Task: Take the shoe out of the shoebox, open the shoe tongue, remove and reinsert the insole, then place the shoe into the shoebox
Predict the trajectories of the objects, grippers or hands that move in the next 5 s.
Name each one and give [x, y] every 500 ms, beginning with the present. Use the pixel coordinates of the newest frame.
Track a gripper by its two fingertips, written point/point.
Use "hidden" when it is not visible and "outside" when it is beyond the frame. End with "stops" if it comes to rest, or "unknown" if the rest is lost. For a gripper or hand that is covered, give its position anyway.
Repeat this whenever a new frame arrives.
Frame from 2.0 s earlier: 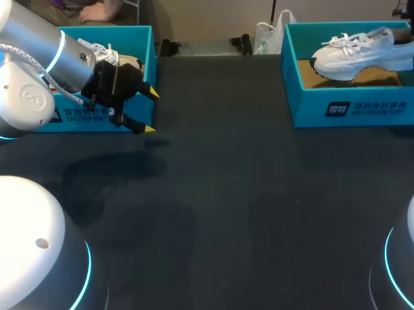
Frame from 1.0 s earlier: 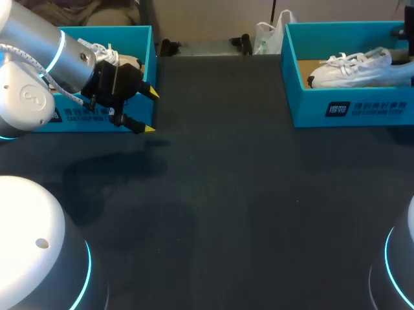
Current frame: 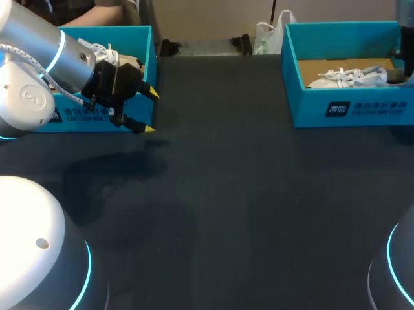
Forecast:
robot's left gripper: [155, 100]/[152, 130] [155, 100]/[152, 130] [155, 100]/[152, 130] [155, 100]/[152, 130] [155, 100]/[152, 130] [155, 100]/[152, 130] [143, 75]/[138, 106] [120, 55]/[119, 84] [115, 51]/[108, 80] [111, 44]/[97, 73] [92, 39]/[68, 61]
robot's right gripper: [413, 85]/outside [409, 91]/[412, 91] [405, 92]/outside [405, 82]/outside [405, 65]/outside [402, 58]/outside [406, 59]/outside stops

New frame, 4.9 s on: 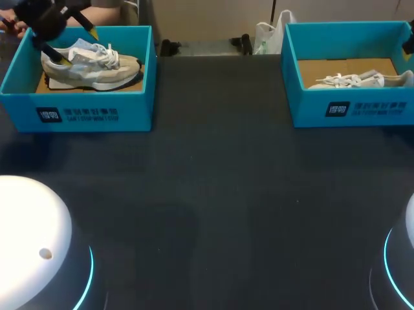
robot's left gripper: [95, 41]/[73, 64] [77, 41]/[49, 51] [59, 43]/[30, 38] [57, 51]/[27, 42] [57, 50]/[28, 42] [54, 50]/[25, 42] [54, 50]/[36, 46] [51, 54]/[38, 52] [54, 58]/[41, 57] [53, 62]/[39, 60] [50, 68]/[42, 67]

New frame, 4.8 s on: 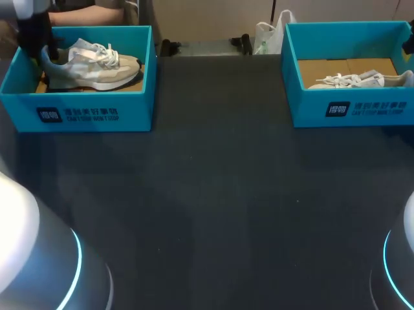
beige and white sneaker: [91, 67] [83, 54] [76, 40] [66, 26] [53, 9] [58, 9] [73, 12] [90, 22] [117, 35] [152, 51] [192, 79]
robot's left gripper: [53, 66]/[40, 65] [48, 68]/[43, 67] [36, 49]/[31, 49] [19, 26]/[14, 25] [4, 10]/outside [9, 9]/[3, 9] [22, 12]/[16, 11] [36, 19]/[30, 18] [59, 32]/[53, 31] [93, 50]/[86, 49] [129, 79]/[122, 77]

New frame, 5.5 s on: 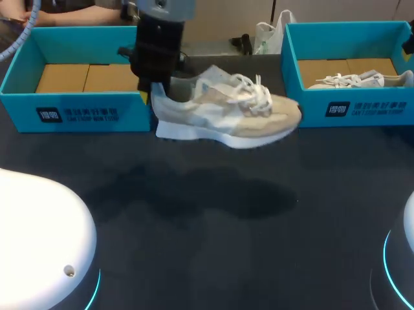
beige and white sneaker: [224, 112] [231, 118] [232, 115] [234, 128] [237, 151] [237, 172] [239, 187] stops
robot's left gripper: [155, 104]/[148, 103] [162, 110]/[156, 108] [162, 109]/[156, 108] [171, 124]/[165, 124] [178, 151]/[172, 150] [178, 174]/[173, 173] [182, 187]/[177, 186] [199, 184]/[171, 182] [198, 164]/[162, 171] [173, 155]/[139, 173] [165, 151]/[136, 175]

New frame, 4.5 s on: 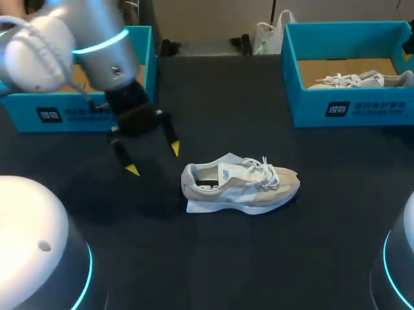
robot's left gripper: [173, 155]/[139, 173] [165, 151]/[136, 175] [163, 152]/[136, 177] [150, 148]/[127, 178] [137, 151]/[124, 182] [140, 158]/[137, 187] [143, 160]/[140, 189] [163, 171]/[161, 199] [183, 176]/[183, 204] [198, 177]/[199, 205] [202, 180]/[202, 205]

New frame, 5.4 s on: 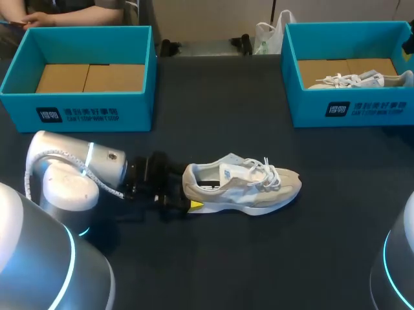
robot's right gripper: [406, 59]/outside [403, 60]/outside [360, 62]/[392, 58] [320, 75]/[354, 72] [284, 106]/[319, 100] [251, 131]/[286, 123] [242, 138]/[275, 128] [241, 141]/[275, 133] [233, 158]/[269, 153] [221, 166]/[257, 162] [216, 175]/[251, 169]

